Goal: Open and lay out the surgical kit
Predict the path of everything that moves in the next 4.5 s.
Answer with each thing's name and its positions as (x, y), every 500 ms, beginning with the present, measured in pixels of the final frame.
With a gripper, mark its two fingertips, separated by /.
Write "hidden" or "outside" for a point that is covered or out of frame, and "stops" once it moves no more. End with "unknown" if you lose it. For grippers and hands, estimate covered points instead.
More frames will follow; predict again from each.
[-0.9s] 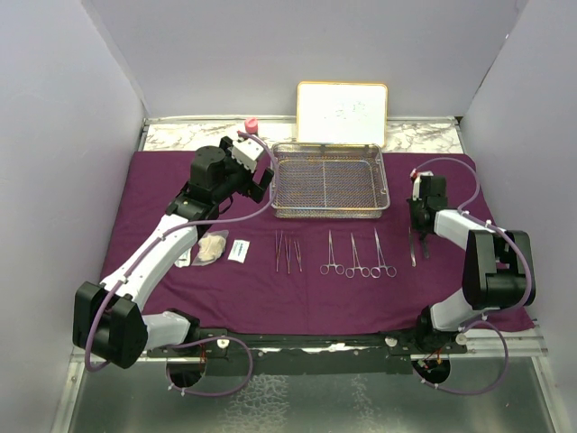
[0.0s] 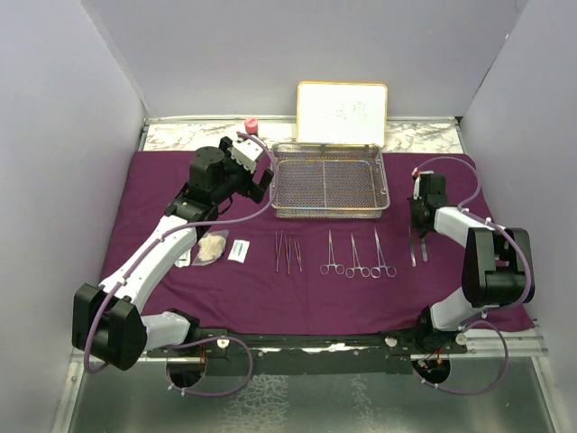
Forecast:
robot's left gripper: (244, 157)/(271, 178) (244, 157)/(271, 178) (243, 156)/(270, 178) (222, 150)/(253, 166) (188, 144)/(224, 153) (180, 140)/(216, 149) (175, 145)/(213, 154) (171, 154)/(208, 161) stops
robot's right gripper: (421, 224)/(423, 224) (421, 225)/(424, 224) (422, 218)/(426, 217) (413, 170)/(418, 169) (397, 154)/(420, 147) (394, 162)/(423, 151) (399, 158)/(431, 144) (404, 159)/(437, 145) stops

